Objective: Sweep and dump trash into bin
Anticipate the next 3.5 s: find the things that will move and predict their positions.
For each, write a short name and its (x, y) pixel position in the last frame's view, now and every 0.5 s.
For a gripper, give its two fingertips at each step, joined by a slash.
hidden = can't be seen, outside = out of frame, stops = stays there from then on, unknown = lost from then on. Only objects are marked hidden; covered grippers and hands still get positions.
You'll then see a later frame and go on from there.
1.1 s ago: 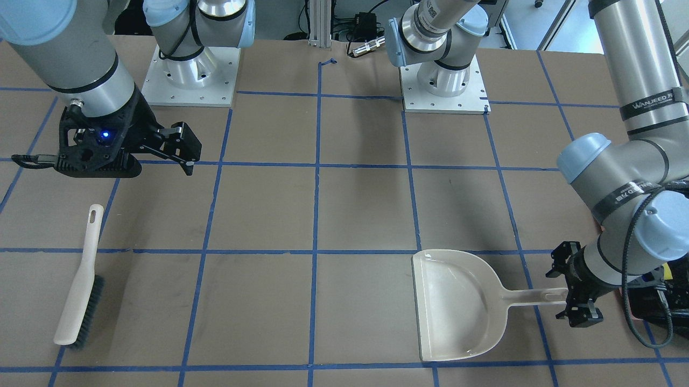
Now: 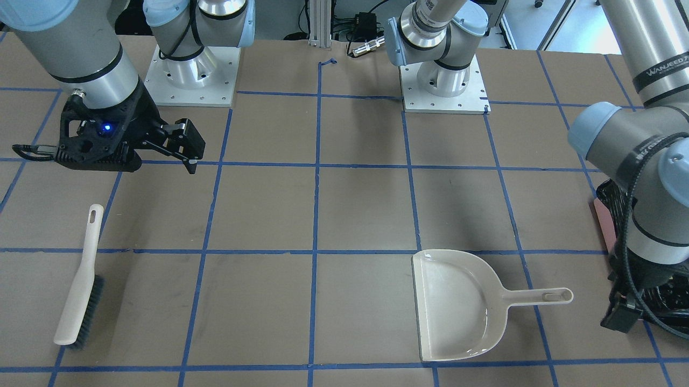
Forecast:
robot's left gripper: (612, 283)/(607, 326) (591, 247)/(559, 279) (548, 220)/(500, 237) (511, 205)/(455, 209) (481, 184)/(426, 177) (471, 170)/(420, 161) (479, 168)/(427, 161) (477, 171)/(426, 165)

